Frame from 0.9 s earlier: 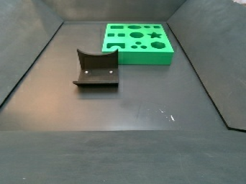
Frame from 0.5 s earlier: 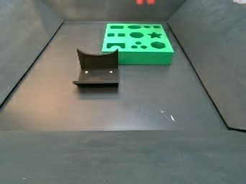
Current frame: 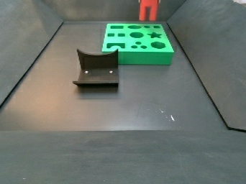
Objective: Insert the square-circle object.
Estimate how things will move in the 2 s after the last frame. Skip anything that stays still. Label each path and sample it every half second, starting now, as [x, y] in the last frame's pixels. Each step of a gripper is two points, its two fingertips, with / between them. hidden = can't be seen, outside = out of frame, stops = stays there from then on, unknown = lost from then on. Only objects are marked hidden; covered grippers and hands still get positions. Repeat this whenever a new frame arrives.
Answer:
red square-circle peg: [149, 5] [154, 11] [155, 12] [155, 15] [155, 20]
robot gripper: [139, 3]/[160, 3] [144, 9]/[164, 10] [145, 11]/[164, 12] [146, 14]/[165, 14] [145, 19]/[164, 19]

